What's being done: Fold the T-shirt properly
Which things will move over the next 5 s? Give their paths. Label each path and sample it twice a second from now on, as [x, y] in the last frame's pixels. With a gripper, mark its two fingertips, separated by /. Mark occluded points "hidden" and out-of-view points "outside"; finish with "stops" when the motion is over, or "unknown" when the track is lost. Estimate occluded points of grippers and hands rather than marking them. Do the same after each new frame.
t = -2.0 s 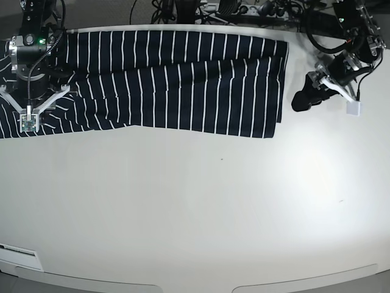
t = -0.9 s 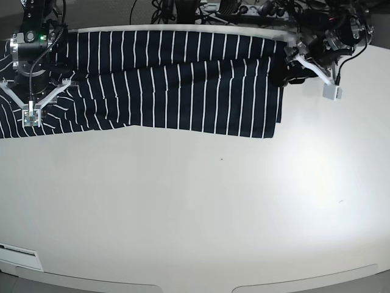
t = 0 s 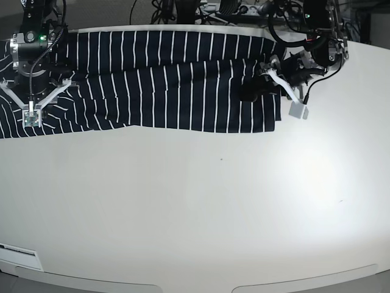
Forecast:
navy T-shirt with white stripes: [138, 83] [144, 82] [186, 87] [191, 89] [185, 93] [163, 94] [153, 94] [153, 94] [154, 94] [159, 92] [167, 92]
robot's left gripper: [236, 84]/[228, 83] [262, 93]/[261, 93] [318, 96]/[317, 96] [318, 109]/[317, 109] [301, 112]/[300, 112] [249, 112]/[248, 111] [207, 112]/[206, 111] [188, 120]/[178, 104] [193, 123]/[193, 122] [216, 113]/[216, 113] [240, 113]/[240, 113]
robot's right gripper: [47, 119]/[35, 119] [74, 123]/[62, 125] [98, 118]/[97, 118] [82, 102]/[81, 103] [84, 102]/[83, 102] [85, 101]/[84, 102] [85, 101]/[85, 101] [97, 98]/[92, 100] [97, 98]/[93, 99] [106, 111]/[90, 118] [64, 125]/[47, 124]

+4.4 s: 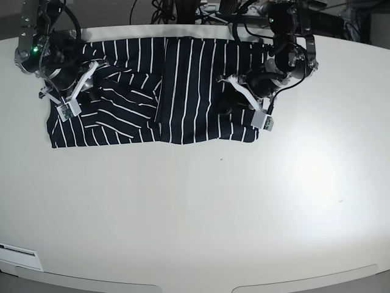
navy T-shirt with white stripes: [157, 92] [165, 92] [173, 92] [177, 91] [148, 94] [92, 104] [93, 114] [126, 120] [137, 119] [147, 115] [155, 106]
robot's left gripper: [217, 114]/[217, 114] [237, 113]/[237, 113] [242, 113]/[242, 113] [242, 113]/[242, 112] [248, 124]/[235, 117] [271, 131]/[258, 126] [269, 124]/[255, 119] [268, 125]/[255, 120] [268, 125]/[255, 120] [268, 125]/[255, 120] [237, 105]/[237, 105]
robot's right gripper: [103, 101]/[92, 105] [67, 130]/[48, 131] [81, 105]/[69, 104] [118, 96]/[110, 98] [90, 104]/[88, 105] [20, 126]/[18, 127] [41, 150]/[37, 151] [117, 145]/[114, 146] [142, 125]/[139, 127] [219, 43]/[210, 69] [173, 142]/[172, 143]

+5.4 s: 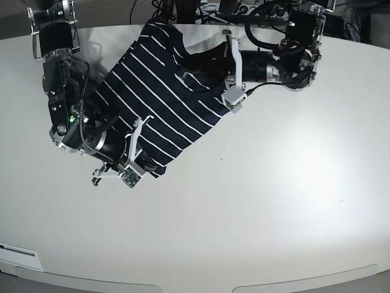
navy T-shirt with white stripes: [162, 99] [155, 109] [147, 120] [147, 118] [146, 119] [144, 127] [140, 135] stops
robot's left gripper: [183, 68]/[183, 67] [185, 87]/[185, 87] [203, 153]/[202, 153] [170, 148]/[170, 147] [148, 63]/[148, 62] [167, 107]/[167, 107] [175, 130]/[175, 129] [209, 137]/[209, 137] [252, 111]/[252, 111] [258, 4]/[258, 4] outside
robot's right gripper: [158, 168]/[157, 168] [139, 143]/[139, 144] [110, 125]/[109, 126] [96, 179]/[95, 179] [94, 164]/[94, 165] [100, 136]/[99, 137] [102, 118]/[101, 118] [76, 147]/[75, 147] [67, 99]/[67, 100] [65, 36]/[65, 36] outside

